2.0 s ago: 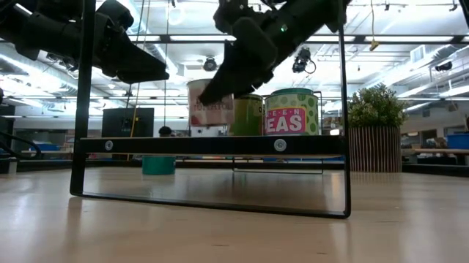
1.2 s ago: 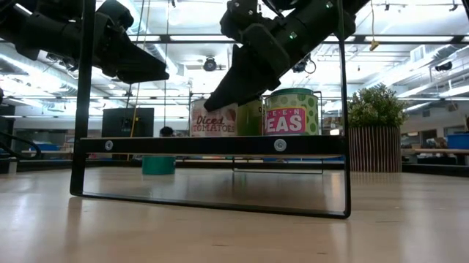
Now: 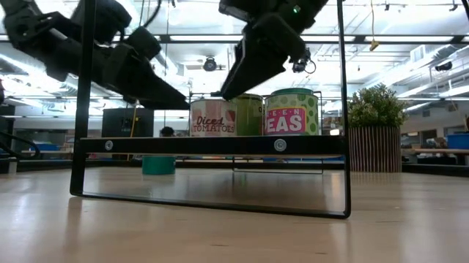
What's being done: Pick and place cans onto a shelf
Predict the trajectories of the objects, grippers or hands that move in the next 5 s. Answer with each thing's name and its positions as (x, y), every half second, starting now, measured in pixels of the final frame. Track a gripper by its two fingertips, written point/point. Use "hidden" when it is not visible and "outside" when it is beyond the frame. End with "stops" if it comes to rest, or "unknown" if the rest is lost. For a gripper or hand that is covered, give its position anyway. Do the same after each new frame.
diced tomatoes can: (213, 121) (213, 121) (215, 122) (217, 123) (216, 123) (216, 123) (217, 123) (219, 123) stops
robot's left gripper: (190, 107)/(186, 100) (203, 121)/(200, 117) (203, 122)/(198, 117) (201, 125)/(196, 120) (201, 125)/(194, 120) (198, 128)/(190, 123) (204, 120)/(198, 115) (204, 119)/(198, 113) (206, 116)/(200, 109) stops
robot's right gripper: (226, 99)/(223, 94) (237, 106)/(228, 99) (240, 113)/(233, 103) (242, 113)/(238, 99) (244, 110)/(239, 96) (246, 109)/(240, 94) (243, 99)/(236, 84) (243, 83)/(235, 70) (279, 59)/(265, 53) (333, 85)/(313, 73) (317, 111)/(304, 92)

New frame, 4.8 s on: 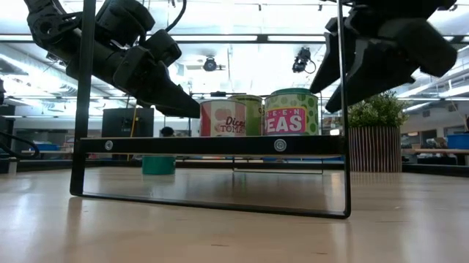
robot's right gripper: (327, 110)/(312, 92) (296, 100)/(287, 85) (290, 87)/(282, 75) (306, 110)/(295, 88) (318, 117)/(297, 103) (296, 102)/(277, 98) (297, 103)/(271, 107) (327, 95)/(285, 98) (320, 91)/(293, 74) (320, 89)/(299, 68) (329, 85)/(295, 83)

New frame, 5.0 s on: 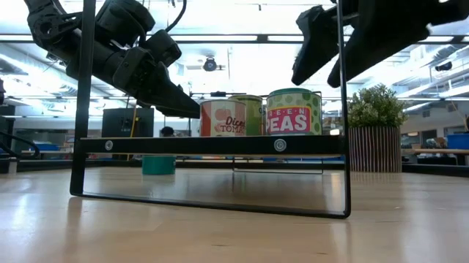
robot's right gripper: (329, 85)/(295, 83) (308, 89)/(291, 91) (294, 87)/(287, 91) (298, 101)/(291, 103) (303, 99)/(301, 99) (306, 94)/(305, 95) (308, 94)/(296, 95) (319, 101)/(307, 97) (318, 90)/(308, 87) (279, 79)/(274, 81) (272, 86)/(268, 90)

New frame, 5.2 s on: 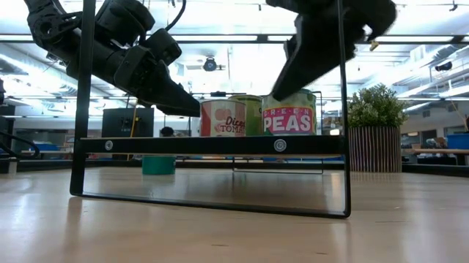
green peas can: (289, 119) (286, 119) (286, 115) (287, 116) (287, 121) (288, 120) (285, 121) (284, 121) (281, 121) stops
robot's left gripper: (207, 115)/(201, 108) (206, 115)/(201, 108) (206, 115)/(201, 108) (206, 115)/(201, 108) (206, 116)/(200, 109) (206, 116)/(200, 109) (206, 115)/(200, 108) (207, 112)/(201, 104) (206, 115)/(202, 110) (206, 116)/(203, 112) (217, 124)/(215, 121)
robot's right gripper: (275, 99)/(271, 101) (278, 105)/(274, 104) (313, 97)/(307, 96) (311, 109)/(299, 106) (320, 105)/(302, 98) (317, 102)/(302, 94) (310, 99)/(299, 90) (316, 102)/(303, 92) (307, 105)/(297, 94) (304, 105)/(294, 95) (308, 101)/(298, 90)

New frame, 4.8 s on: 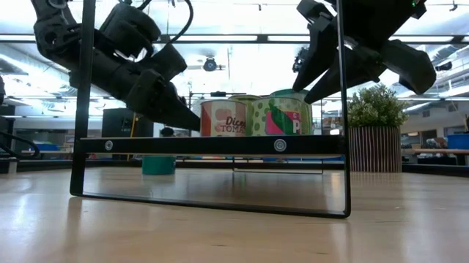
diced tomatoes can: (224, 122) (231, 122) stops
teal tuna can: (158, 164) (158, 164) (158, 164) (161, 164) (164, 164) (167, 164) (171, 163) (164, 140) (157, 118) (162, 108) (166, 112)
robot's left gripper: (209, 130)/(207, 128) (211, 133)/(210, 133) (178, 132)/(183, 137) (163, 142)/(168, 146) (140, 156)/(144, 166) (159, 164)/(164, 172) (174, 166)/(176, 175) (175, 139)/(171, 138) (172, 126)/(151, 111) (178, 126)/(151, 111) (182, 128)/(159, 117)
robot's right gripper: (306, 102)/(296, 91) (308, 89)/(299, 78) (332, 72)/(325, 67) (361, 92)/(352, 90) (362, 93)/(349, 89) (359, 88)/(346, 85) (358, 85)/(345, 84) (358, 84)/(345, 83) (356, 81)/(343, 81) stops

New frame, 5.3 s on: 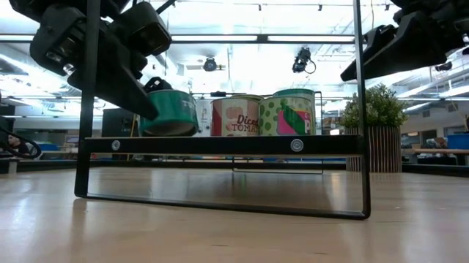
teal tuna can: (169, 115) (172, 116) (174, 116) (172, 117) (171, 114) (167, 108) (167, 111) (169, 118) (170, 123) (177, 123) (184, 123)
robot's left gripper: (182, 128)/(157, 115) (185, 127)/(163, 114) (186, 129)/(167, 117) (182, 132)/(164, 117) (180, 131)/(159, 111) (182, 127)/(157, 107) (184, 120)/(149, 103) (187, 122)/(147, 100) (183, 126)/(135, 114) (183, 132)/(146, 126) (183, 98)/(148, 84)

